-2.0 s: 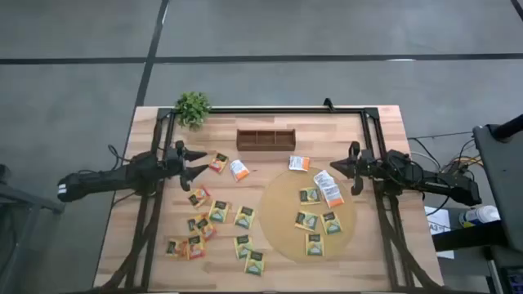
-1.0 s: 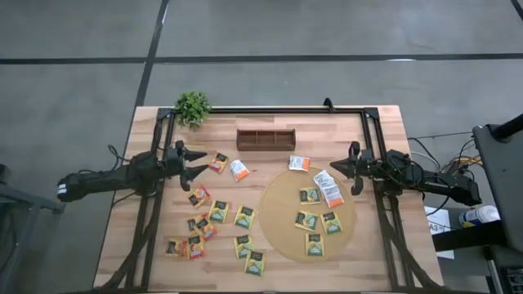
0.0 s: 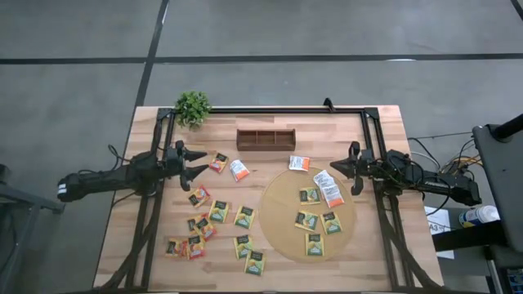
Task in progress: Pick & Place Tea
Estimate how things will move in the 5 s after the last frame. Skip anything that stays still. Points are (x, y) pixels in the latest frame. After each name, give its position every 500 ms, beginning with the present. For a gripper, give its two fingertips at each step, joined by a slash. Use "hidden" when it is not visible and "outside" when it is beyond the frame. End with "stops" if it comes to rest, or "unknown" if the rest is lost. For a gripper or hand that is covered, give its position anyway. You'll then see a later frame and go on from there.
robot's right gripper: (330, 164)/(330, 164) (341, 140)/(341, 140) (350, 128)/(350, 128) (402, 103)/(402, 103) (392, 90)/(392, 90) (387, 93)/(387, 93) (354, 123)/(354, 123) (348, 158)/(348, 154) (344, 175)/(343, 167) (336, 185)/(336, 178) (333, 187)/(333, 181)

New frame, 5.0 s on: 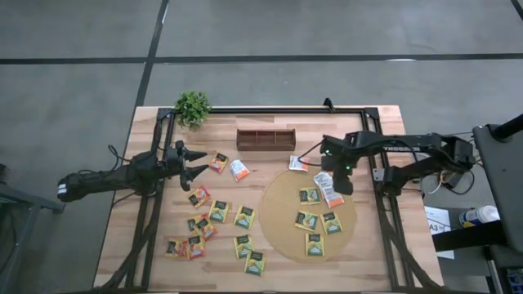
white and orange tea packet: (333, 196) (333, 197) (337, 197) (327, 183) (307, 159) (287, 135) stops
robot's right gripper: (333, 187)/(333, 181) (332, 193)/(332, 188) (335, 192)/(335, 191) (331, 184)/(331, 184) (308, 149)/(308, 149) (293, 126)/(293, 126) (285, 121)/(285, 121) (285, 123)/(285, 123) stops

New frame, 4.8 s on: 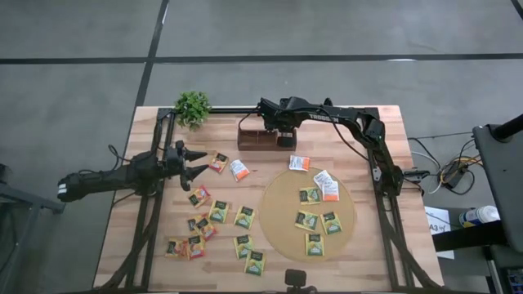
robot's right gripper: (286, 126)/(286, 126) (286, 126)/(286, 126) (287, 130)/(287, 123) (287, 127)/(288, 115) (292, 134)/(293, 122) (316, 154)/(315, 143) (329, 173)/(327, 162) (327, 182)/(324, 172) (326, 188)/(323, 178) (325, 186)/(324, 181) (327, 183)/(327, 183)

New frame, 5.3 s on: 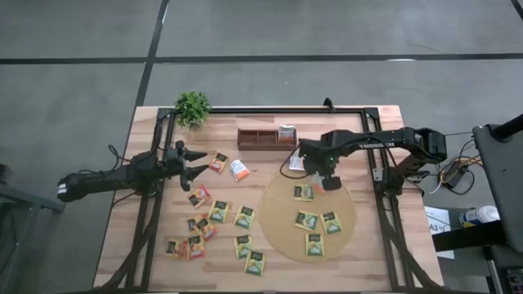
white and orange tea packet: (319, 176) hidden hidden (292, 136) hidden hidden hidden hidden hidden (285, 136) (286, 136)
robot's right gripper: (320, 172)/(320, 172) (309, 141)/(309, 141) (306, 125)/(306, 125) (293, 122)/(293, 122) (290, 126)/(290, 126) (288, 127)/(288, 127) (283, 130)/(283, 130) (284, 133)/(284, 133) (283, 133)/(283, 132) (285, 133)/(282, 125) (287, 132)/(287, 120)

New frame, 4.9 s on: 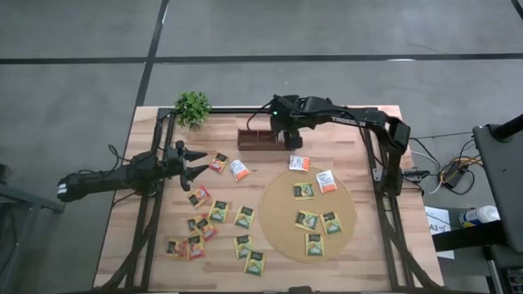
white and orange tea packet: (326, 181) (326, 181) (326, 181) (326, 181) (326, 181) (326, 182) (325, 183) (322, 184) (313, 169) hidden hidden
robot's right gripper: (287, 130)/(286, 118) (294, 147)/(293, 136) (312, 160)/(311, 149) (326, 173)/(325, 162) (324, 177)/(322, 167) (323, 180)/(321, 170) (323, 181)/(322, 174) (321, 175)/(321, 175) (312, 161)/(312, 161) (298, 137)/(298, 137) (291, 132)/(291, 132)

